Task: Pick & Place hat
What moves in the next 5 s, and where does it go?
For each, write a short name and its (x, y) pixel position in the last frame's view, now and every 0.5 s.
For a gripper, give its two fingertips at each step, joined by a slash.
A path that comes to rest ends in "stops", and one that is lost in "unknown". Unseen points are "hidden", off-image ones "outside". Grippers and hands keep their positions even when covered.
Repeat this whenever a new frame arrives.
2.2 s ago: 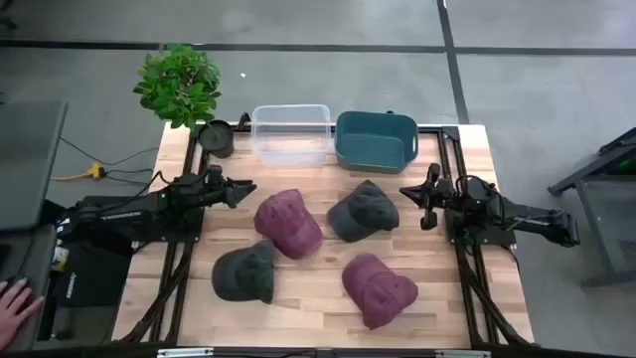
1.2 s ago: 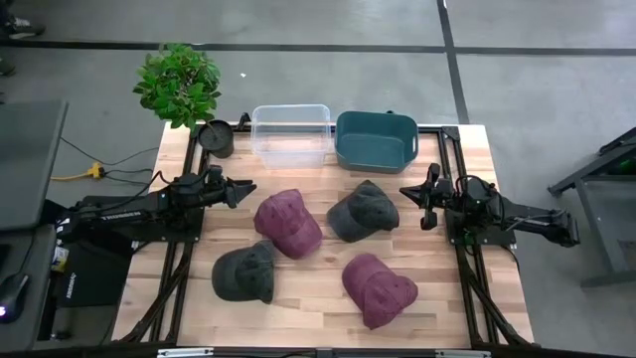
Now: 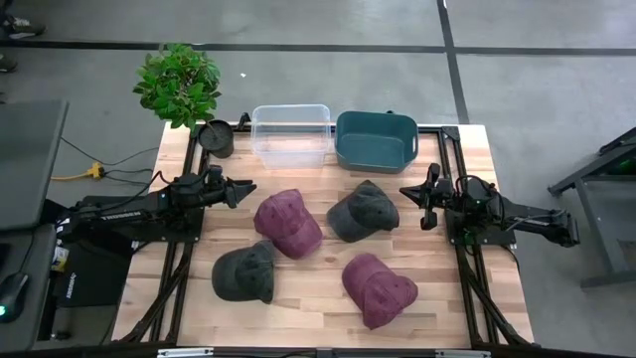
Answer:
robot's left gripper: (252, 184)/(256, 187) (252, 184)/(256, 187) (252, 184)/(256, 187) (253, 184)/(256, 187) (253, 191)/(256, 192) (255, 200)/(259, 198) (256, 204)/(264, 202) (264, 211)/(272, 210) (265, 217)/(272, 215) (270, 216)/(275, 214) (272, 217)/(276, 215)

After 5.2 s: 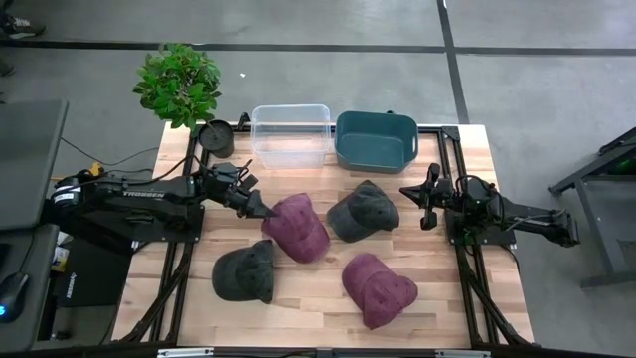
maroon cap: (296, 228) (297, 226) (293, 220) (284, 208) (292, 194) (296, 171) (300, 147) (294, 129) (299, 122) stops
robot's left gripper: (273, 217)/(275, 216) (275, 216)/(275, 216) (280, 209)/(280, 209) (284, 198)/(284, 198) (286, 173)/(286, 173) (285, 137)/(285, 137) (299, 129)/(299, 129) (296, 113)/(296, 113) (297, 103)/(297, 103) stops

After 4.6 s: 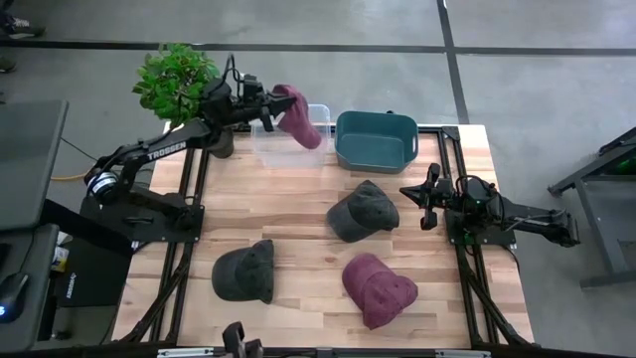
robot's left gripper: (294, 97)/(294, 97) (299, 101)/(299, 101) (301, 110)/(301, 110) (301, 113)/(301, 113) (299, 109)/(302, 114) (299, 109)/(302, 113) (302, 110)/(308, 117) (304, 104)/(313, 113) (309, 108)/(317, 110) (319, 133)/(319, 133) (314, 148)/(314, 148)

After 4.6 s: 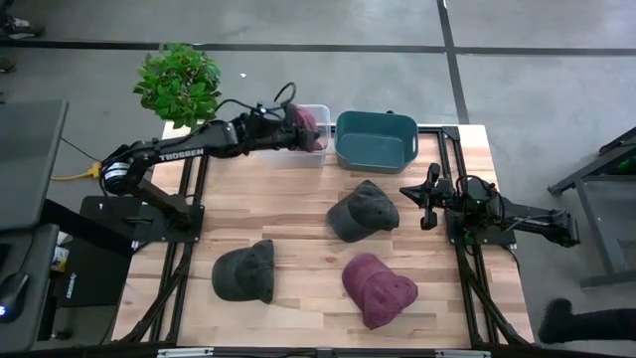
robot's left gripper: (318, 136)/(318, 136) (314, 147)/(314, 147) (298, 148)/(298, 148) (288, 149)/(288, 149) (293, 118)/(293, 118) (287, 134)/(287, 134) (290, 132)/(290, 132) (317, 125)/(317, 125) (330, 162)/(330, 162) (350, 197)/(350, 197) (323, 193)/(323, 193)

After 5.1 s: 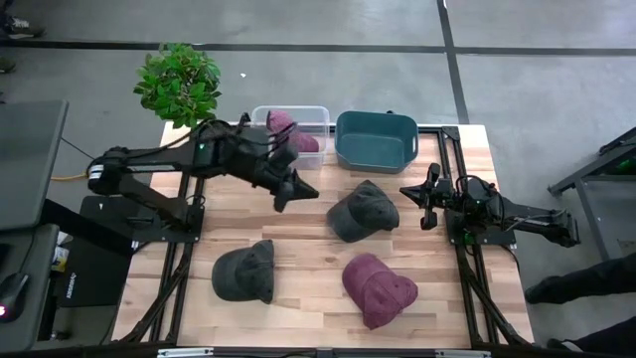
robot's left gripper: (317, 196)/(317, 196) (293, 201)/(293, 201) (280, 188)/(280, 188) (275, 190)/(275, 190) (271, 194)/(271, 194) (265, 201)/(265, 201) (263, 205)/(263, 205) stops
robot's right gripper: (400, 190)/(400, 190) (400, 189)/(400, 189) (400, 202)/(400, 202) (420, 209)/(420, 209) (426, 223)/(426, 223) (423, 228)/(423, 228) (411, 263)/(411, 263) (413, 294)/(413, 294) (432, 296)/(432, 296) (433, 306)/(433, 305) (419, 316)/(416, 303)

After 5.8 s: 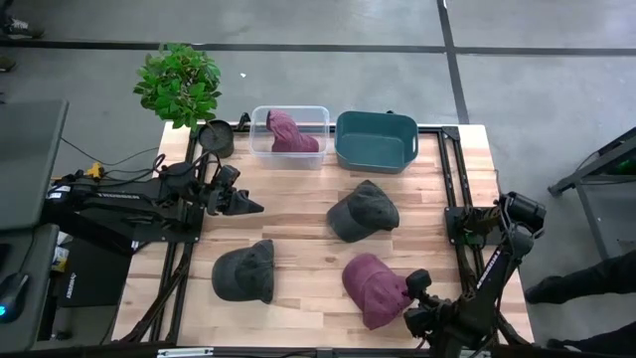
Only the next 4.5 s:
maroon cap: (379, 290) (375, 289) (377, 291) (377, 294) (376, 290) (374, 283) (366, 264) (349, 226) (336, 187) (326, 167)
robot's left gripper: (261, 211)/(261, 211) (261, 210)/(261, 210) (261, 210)/(261, 210) (261, 210)/(261, 210) (261, 210)/(261, 210) (261, 210)/(261, 210) (261, 210)/(261, 210) (262, 205)/(262, 205) (263, 193)/(263, 193) (265, 179)/(260, 183)
robot's right gripper: (410, 309)/(404, 293) (401, 297)/(397, 282) (404, 298)/(403, 292) (400, 291)/(400, 291) (393, 279)/(393, 279) (394, 284)/(394, 284) (387, 265)/(387, 265) (369, 228)/(369, 228) (357, 186)/(357, 186) (345, 165)/(345, 165)

